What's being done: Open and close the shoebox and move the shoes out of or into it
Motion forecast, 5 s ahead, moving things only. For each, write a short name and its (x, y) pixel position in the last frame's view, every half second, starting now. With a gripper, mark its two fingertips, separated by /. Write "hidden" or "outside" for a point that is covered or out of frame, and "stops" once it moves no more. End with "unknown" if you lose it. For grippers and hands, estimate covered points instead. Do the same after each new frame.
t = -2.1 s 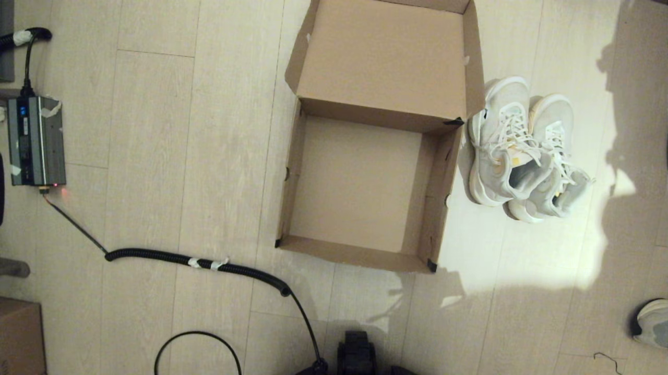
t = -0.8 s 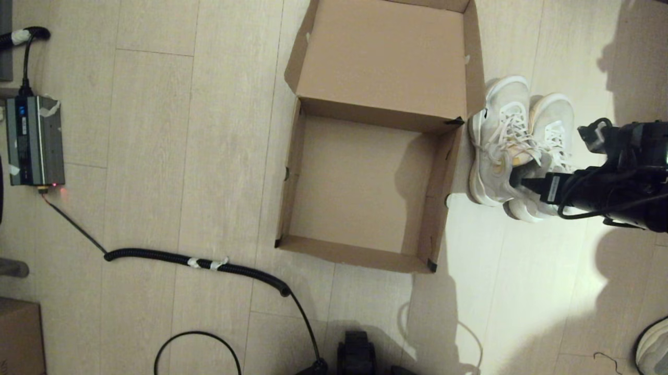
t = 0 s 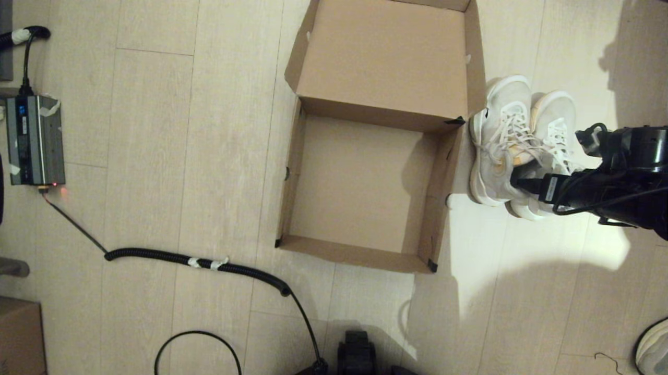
white sneaker: (504, 142) (516, 135) (528, 129) (552, 141) (573, 169) (499, 180) (436, 184) (378, 187) (357, 179) (347, 186) (347, 187)
white sneaker: (548, 156) (565, 148) (583, 141) (604, 157) (613, 193) (544, 208) (485, 207) (435, 194) (410, 185) (402, 192) (399, 192)
robot's right gripper: (518, 183)/(564, 190) (518, 187)/(541, 192) (540, 162)/(551, 165) (628, 157)/(644, 162) (646, 195)/(650, 203) (534, 217)/(536, 221) (467, 220)/(475, 221) (422, 215)/(432, 213) (392, 209)/(402, 207) (374, 215)/(405, 210) (419, 196)/(460, 195)

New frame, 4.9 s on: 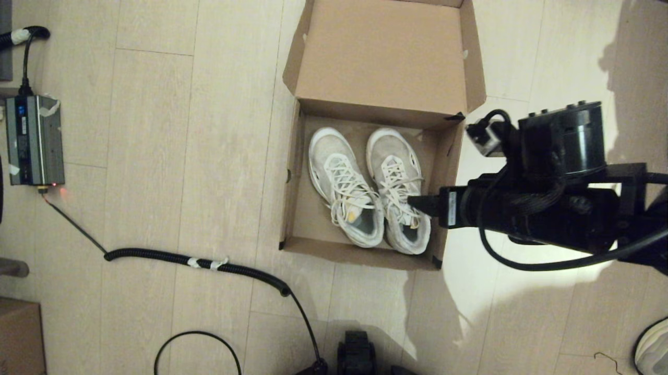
white sneaker: (347, 187) (347, 187) (347, 187) (347, 187) (350, 189) (361, 193) (370, 198) (373, 200) (368, 204) (373, 210) (373, 210)
white sneaker: (399, 192) (399, 191) (399, 191) (400, 191) (403, 192) (416, 195) (425, 199) (427, 200) (422, 205) stops
brown cardboard shoebox: (378, 126) (378, 126) (378, 126) (378, 126) (381, 127) (393, 131) (402, 134) (405, 135) (400, 138) stops
robot's left gripper: outside (111, 247)/(112, 246) (212, 172)/(213, 171) (261, 154)/(262, 153) (287, 153)/(288, 152) (304, 163)/(305, 163) (311, 184)/(312, 183) (307, 218)/(308, 217) (306, 232)/(308, 231) (301, 252)/(302, 252) (265, 209)/(266, 208)
robot's right gripper: (406, 202)/(449, 199) (482, 180)/(486, 180) (459, 158)/(460, 158) (458, 159)/(460, 159) (458, 168)/(459, 168) (469, 173)/(471, 173) (479, 187)/(480, 187) (478, 213)/(480, 213) (467, 235)/(468, 235) (473, 250)/(474, 250) (514, 180)/(516, 180)

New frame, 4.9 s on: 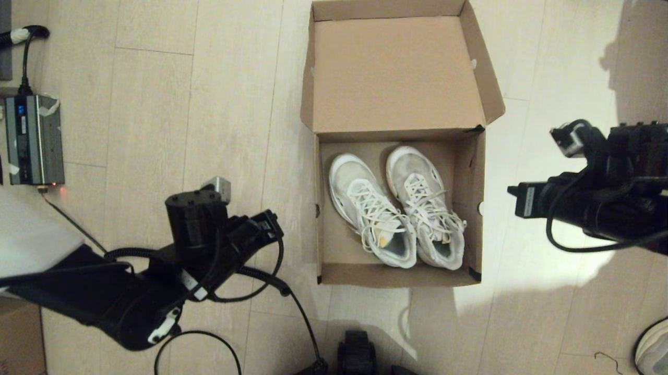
white sneaker: (373, 210) (373, 210) (373, 210) (373, 210) (373, 210) (369, 215) (361, 222) stops
white sneaker: (426, 208) (426, 208) (426, 208) (426, 208) (426, 208) (422, 215) (414, 227) stops
brown cardboard shoebox: (400, 141) (400, 141) (400, 141) (400, 141) (400, 141) (399, 146) (398, 156) stops
robot's left gripper: (269, 220)/(270, 219) (260, 181)/(261, 181) (258, 179)/(259, 178) (255, 178)/(256, 177) (253, 178)/(254, 178) (253, 178)/(254, 178) (252, 172)/(253, 172) (249, 157)/(250, 156) (250, 124)/(252, 123) (274, 102)/(275, 101) (293, 108)/(294, 107)
robot's right gripper: (507, 190)/(509, 190) (512, 159)/(513, 159) (503, 132)/(503, 133) (493, 124)/(493, 125) (478, 110)/(478, 111) (465, 136)/(465, 137) (475, 155)/(475, 156) (487, 166)/(488, 166) (534, 165)/(535, 165) (508, 148)/(509, 148) (499, 155)/(499, 156)

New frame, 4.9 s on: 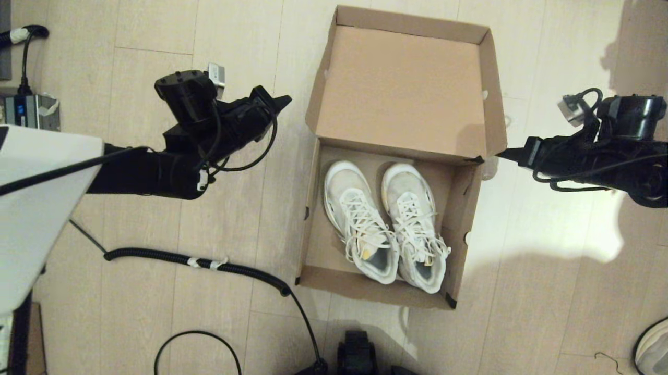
white sneaker: (414, 227) (414, 227) (414, 227) (414, 227) (414, 227) (414, 227) (415, 225) (419, 223) (422, 224) (424, 224) (427, 220)
robot's left gripper: (287, 104)/(287, 104) (307, 120)/(308, 119) (315, 121)/(315, 120) (318, 127)/(318, 126) (321, 124)/(322, 123) (325, 128)/(325, 127) (329, 128)/(329, 128) (335, 130)/(336, 129) stops
robot's right gripper: (497, 152)/(498, 152) (505, 156)/(505, 156) (481, 154)/(481, 155) (470, 149)/(470, 149) (472, 142)/(472, 143) (469, 140)/(469, 141) (471, 135)/(470, 136) (467, 128)/(466, 129) (466, 125)/(465, 126) (478, 108)/(477, 109) (476, 103)/(475, 104)

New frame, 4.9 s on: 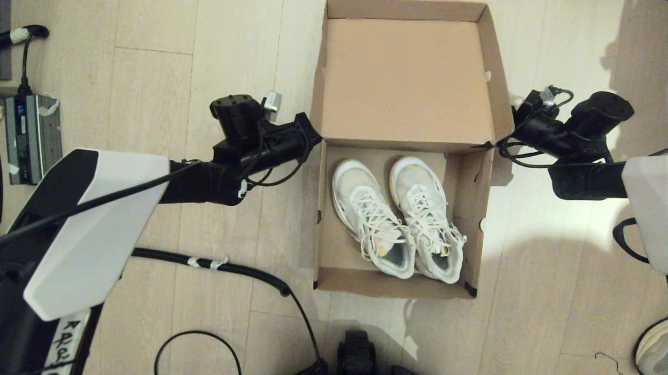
white sneaker: (374, 219) (375, 220) (382, 217) (386, 218) (388, 219) (387, 220) (386, 221) (385, 222) stops
white sneaker: (427, 220) (428, 220) (435, 215) (439, 215) (441, 218) (440, 220) (439, 222) stops
brown cardboard shoebox: (407, 148) (408, 147) (413, 135) (420, 128) (426, 125) (430, 123) (433, 122) (438, 121) (444, 119) (448, 121) (448, 127)
robot's left gripper: (336, 133)/(337, 132) (337, 135)/(338, 134) (338, 136)/(339, 136) (339, 136)/(339, 135) (339, 138)/(339, 137) (339, 138)/(339, 137) (339, 138)/(339, 137) (339, 138)/(340, 137) (338, 127)/(338, 126) (337, 104)/(338, 103) (339, 73)/(340, 71)
robot's right gripper: (477, 102)/(476, 103) (473, 105)/(472, 106) (471, 93)/(470, 94) (476, 86)/(475, 88) (482, 105)/(481, 106) (480, 112)/(479, 113) (480, 106)/(479, 106) (483, 111)/(482, 111) (492, 104)/(491, 104) (508, 81)/(507, 81) (528, 65)/(526, 65)

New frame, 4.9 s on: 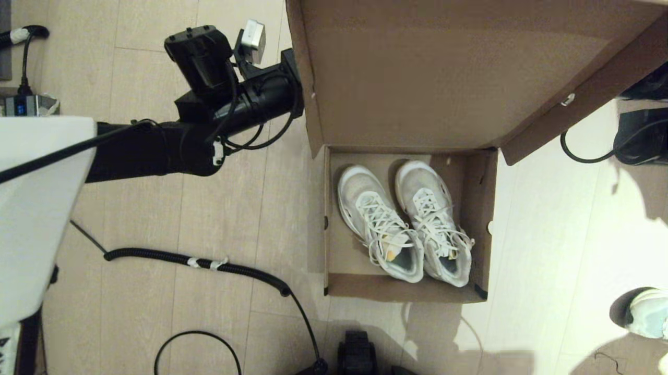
brown cardboard shoebox: (448, 125) (448, 137) (454, 183) (451, 223) (410, 226) stops
robot's left gripper: (339, 77)/(339, 76) (350, 51)/(350, 49) (373, 87)/(374, 85) (367, 193)/(368, 193) (346, 277)/(347, 278) (294, 207)/(295, 207) (264, 196)/(265, 196) (199, 234)/(200, 234) (76, 307)/(79, 306) outside outside
robot's right gripper: (525, 67)/(523, 67) (549, 62)/(548, 63) (589, 92)/(586, 93) (624, 185)/(620, 184) (654, 303)/(649, 301) (622, 227)/(621, 227) (596, 254)/(598, 255) (616, 287)/(618, 286) outside outside outside

